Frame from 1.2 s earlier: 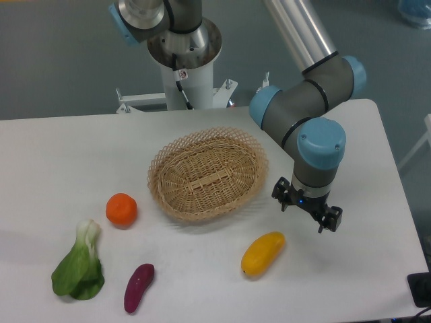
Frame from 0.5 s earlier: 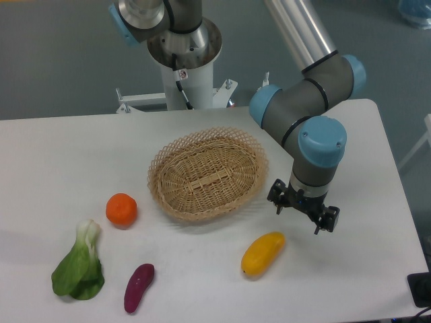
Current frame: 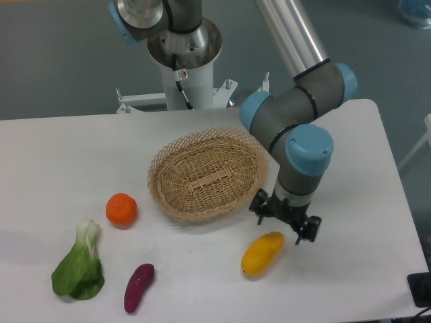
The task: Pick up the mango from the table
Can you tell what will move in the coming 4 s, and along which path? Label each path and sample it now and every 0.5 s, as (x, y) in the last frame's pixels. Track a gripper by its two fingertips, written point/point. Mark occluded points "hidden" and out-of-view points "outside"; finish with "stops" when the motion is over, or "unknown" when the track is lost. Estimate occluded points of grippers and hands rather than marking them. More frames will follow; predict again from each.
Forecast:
yellow mango: (263, 254) (263, 254) (263, 254) (263, 254) (263, 250) (272, 244) (297, 231) (316, 215) (323, 210)
gripper: (299, 239)/(265, 221) (277, 256)/(244, 237) (279, 263)/(246, 244) (273, 266)/(241, 246) (267, 261)/(247, 249) (271, 257)/(254, 247) (307, 241)/(288, 231) (323, 224)/(303, 213) (327, 220)/(308, 208)

